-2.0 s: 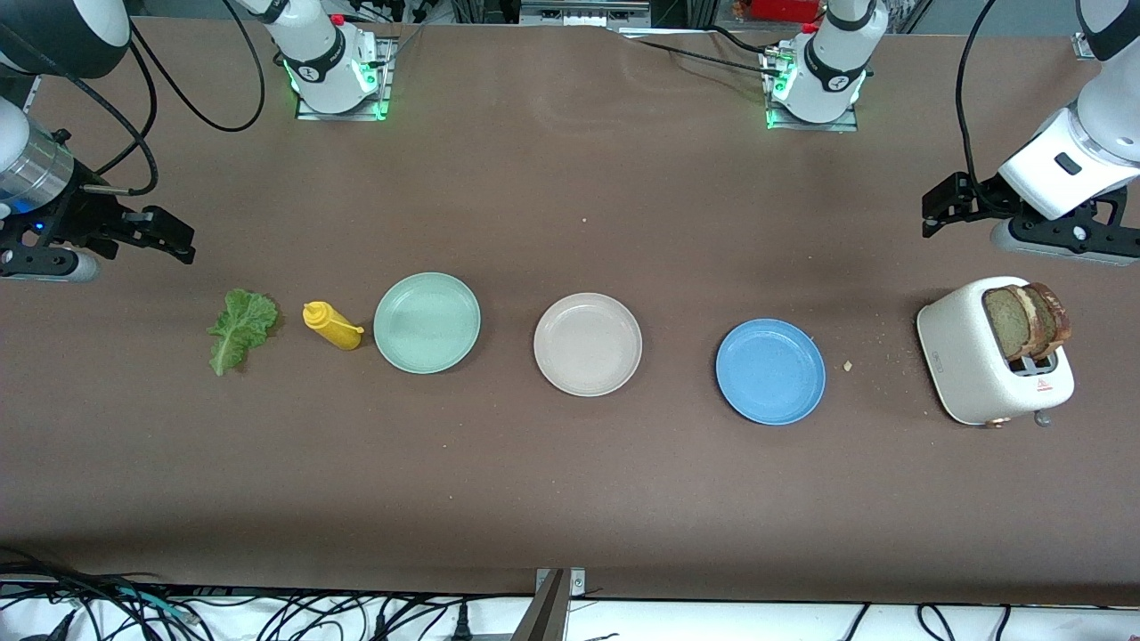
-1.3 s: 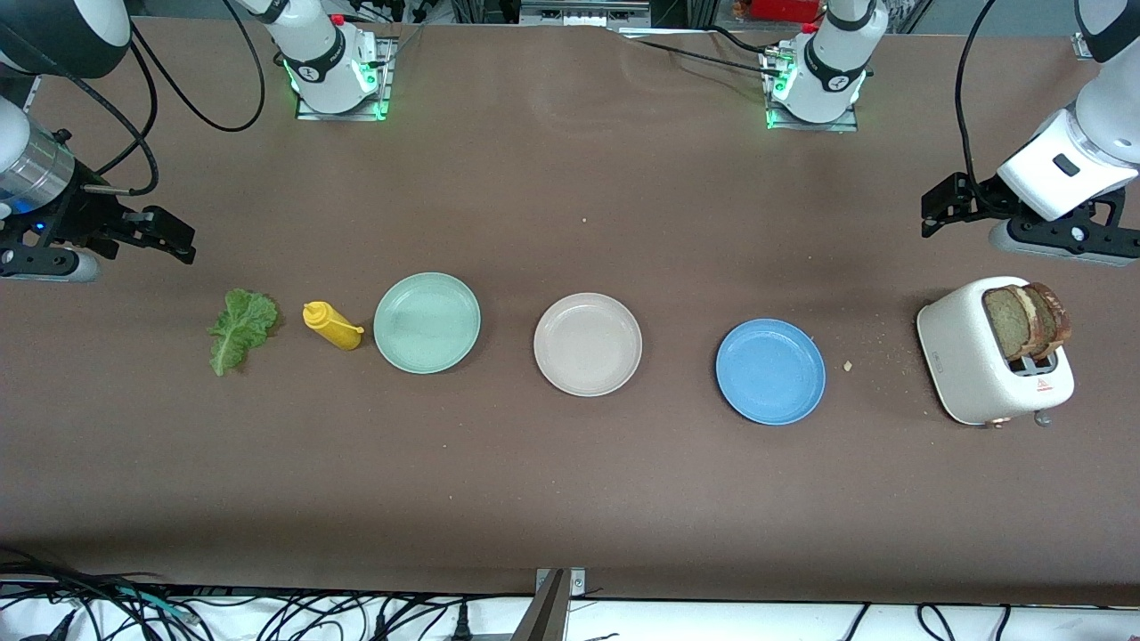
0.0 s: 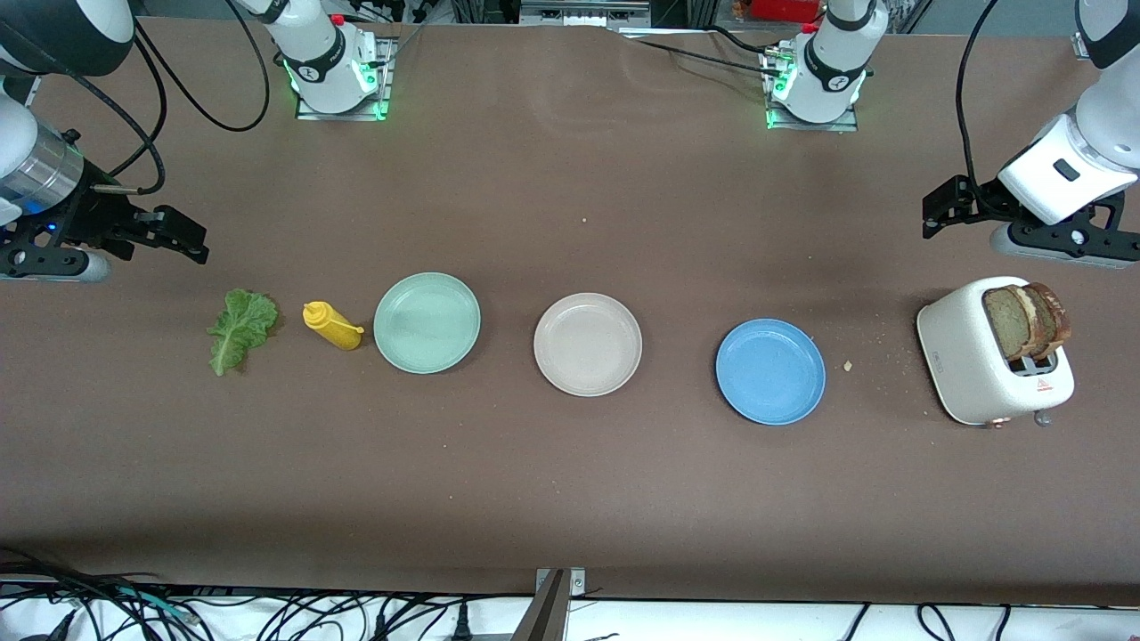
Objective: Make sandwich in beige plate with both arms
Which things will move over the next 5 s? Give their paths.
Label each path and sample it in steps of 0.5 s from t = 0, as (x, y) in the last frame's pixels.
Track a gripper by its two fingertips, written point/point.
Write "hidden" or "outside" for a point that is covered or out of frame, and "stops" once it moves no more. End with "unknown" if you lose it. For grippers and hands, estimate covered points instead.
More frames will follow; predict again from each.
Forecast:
robot's left gripper: (928, 231)/(999, 241) (927, 233)/(997, 243) (926, 234)/(996, 244) (925, 234)/(996, 244) (924, 235)/(994, 245) (924, 235)/(994, 245) (924, 235)/(994, 245) (951, 248)/(1020, 254) (1011, 296)/(1076, 297) (1003, 314)/(1061, 314) (987, 314)/(1030, 312)

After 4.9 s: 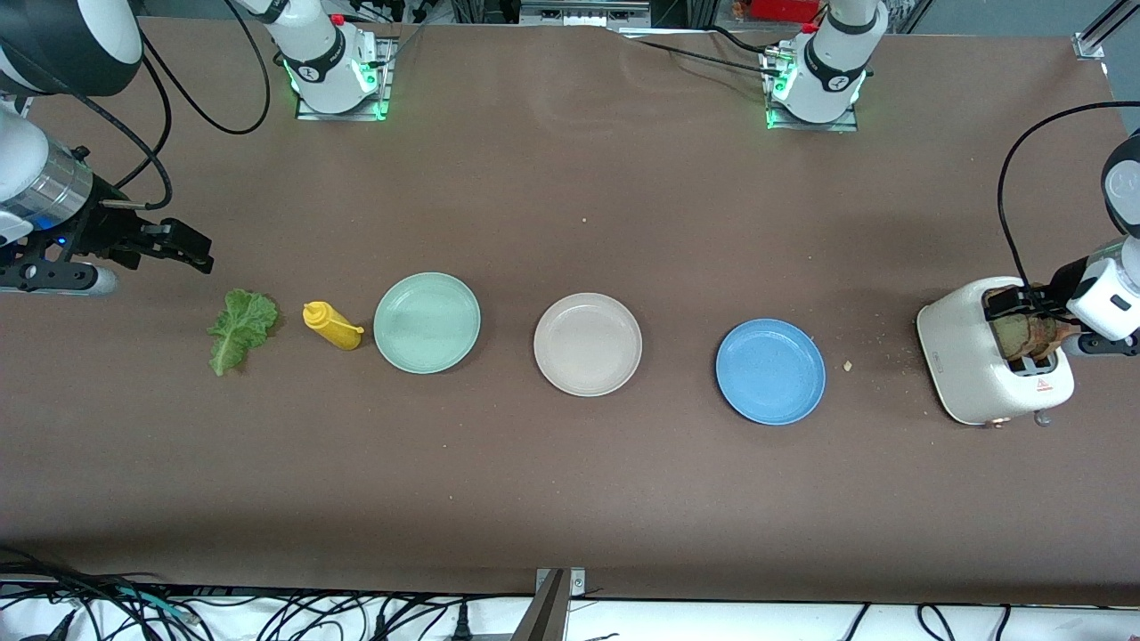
bread slice: (1006, 326) (1008, 324) (1025, 319) (966, 310) (867, 304) (700, 301) (626, 317) (589, 325) (589, 330) stops
robot's left gripper: (988, 314)/(1036, 312) (1014, 312)/(1023, 311) (1037, 303)/(1044, 303) (1023, 277)/(1029, 278) (875, 272)/(880, 273) (711, 275)/(716, 277) (634, 303)/(637, 305) (608, 319)/(610, 321) (609, 322)/(614, 327) (608, 315)/(625, 334) (608, 315)/(628, 336)

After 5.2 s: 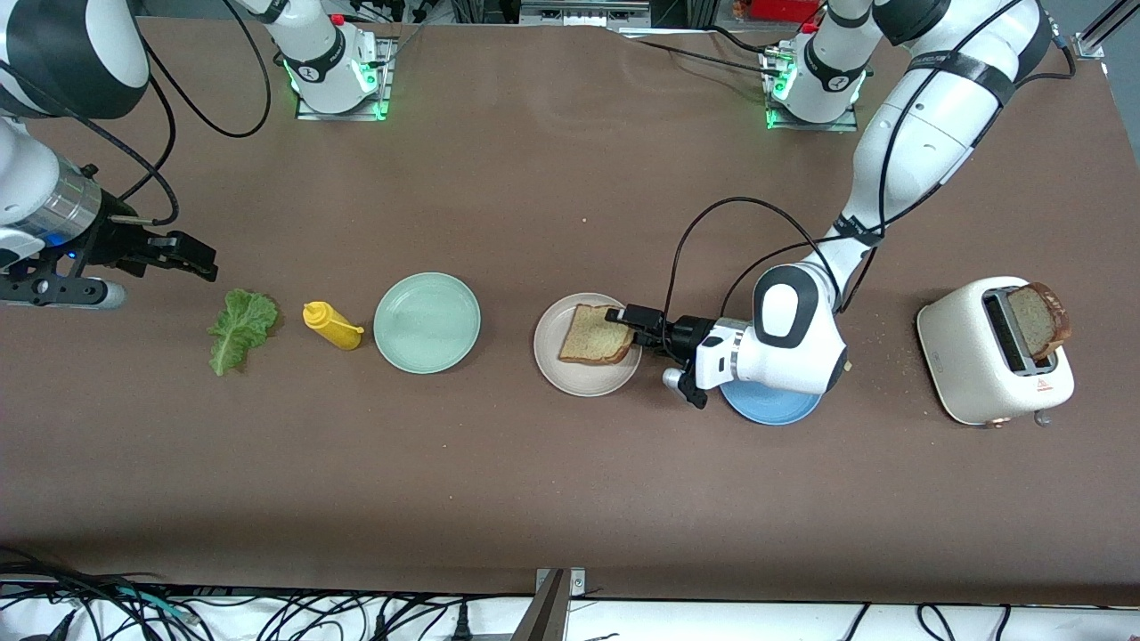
robot's left gripper: (608, 314)/(628, 335) (612, 315)/(632, 338) (612, 315)/(632, 338) (627, 319)/(650, 347) (631, 320)/(655, 349) (631, 320)/(655, 349) (646, 324)/(672, 356) (695, 341)/(728, 374) (719, 340)/(754, 372) (780, 310)/(830, 340) (836, 265)/(899, 288)
robot's right gripper: (146, 272)/(211, 276) (162, 279)/(225, 283) (163, 280)/(226, 281) (178, 284)/(239, 278) (186, 295)/(242, 272) (195, 305)/(243, 264) (198, 307)/(243, 263) (201, 312)/(242, 264) (222, 318)/(255, 266) (235, 330)/(253, 274) (258, 337)/(261, 280)

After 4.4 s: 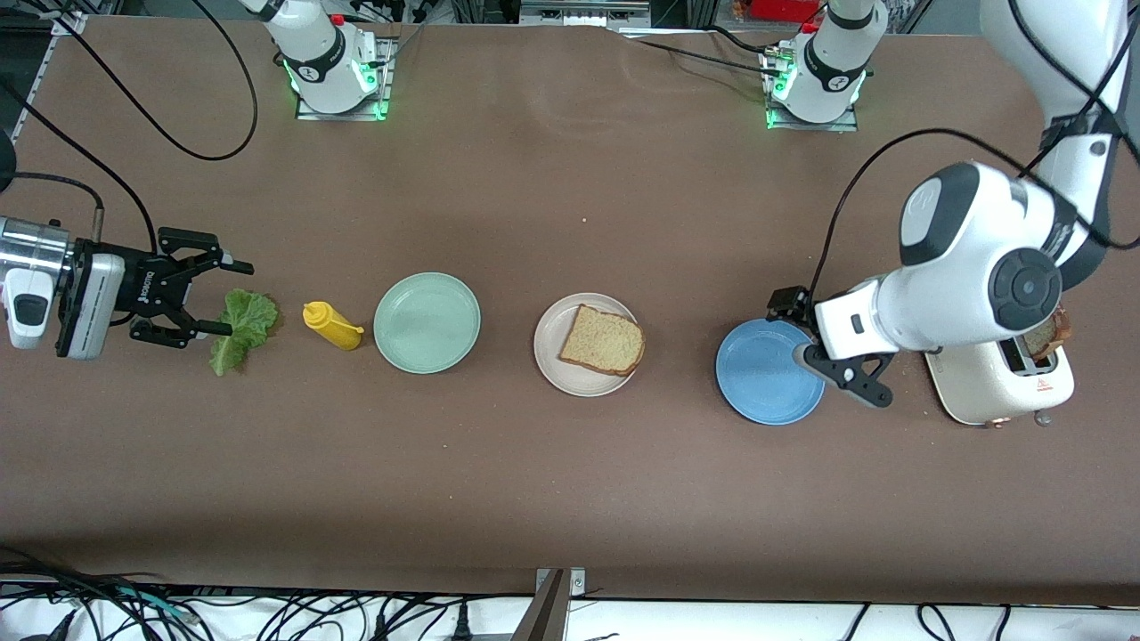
robot's left gripper: (774, 314)/(822, 344) (829, 273)/(890, 297) (889, 229)/(960, 245) (918, 229)/(992, 239) (915, 206)/(986, 215) (908, 202)/(978, 212) stops
robot's right gripper: (234, 328)/(253, 273) (257, 337)/(261, 280) (254, 325)/(249, 270) (254, 324)/(248, 269) (258, 321)/(253, 266) (270, 319)/(267, 266) (283, 321)/(282, 271) (295, 331)/(294, 281) (307, 337)/(308, 288) (314, 342)/(316, 293) (329, 345)/(330, 297)

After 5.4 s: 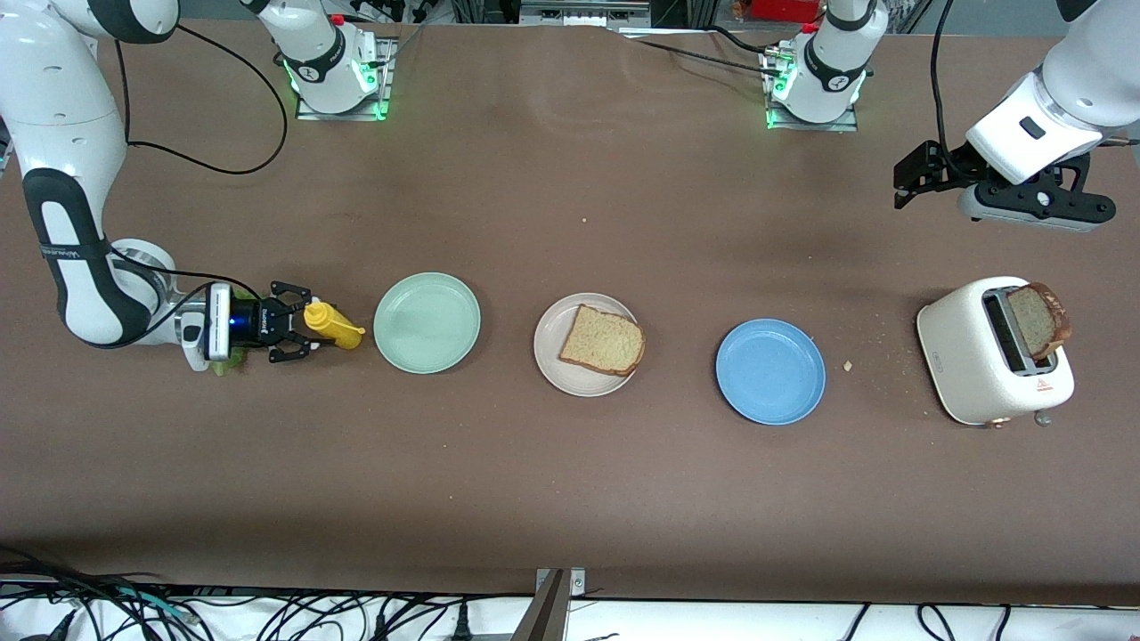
yellow mustard bottle: (333, 324) (335, 324) (329, 334) (317, 339) (309, 344) (320, 349) (339, 350) (360, 348) (384, 347) (408, 335) (431, 313)
robot's right gripper: (334, 339)/(335, 306) (339, 331)/(339, 316) (335, 338)/(335, 331) (323, 344)/(323, 339) (312, 347)/(312, 342) (323, 354)/(324, 349) (341, 354)/(343, 349) (360, 348)/(362, 344) (379, 343)/(382, 338) (403, 334)/(407, 329) (440, 315)/(444, 310)

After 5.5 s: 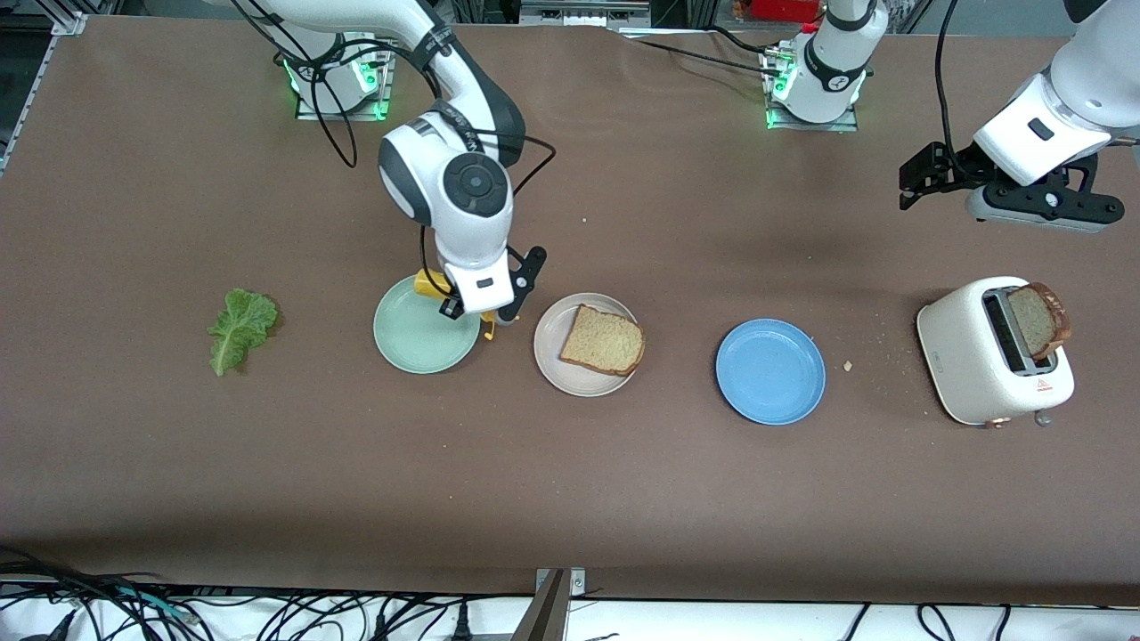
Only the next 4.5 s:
yellow mustard bottle: (452, 292) (480, 289) (500, 288) (507, 289) (510, 292) (509, 290) (496, 292) (471, 299) (458, 304) (449, 308)
robot's right gripper: (463, 304)/(466, 299) (484, 298)/(486, 292) (503, 295)/(504, 290) (510, 295)/(510, 290) (511, 299)/(511, 294) (514, 298)/(515, 293) (501, 299)/(503, 294) (484, 305)/(486, 298) (464, 309)/(466, 302) (427, 312)/(428, 304)

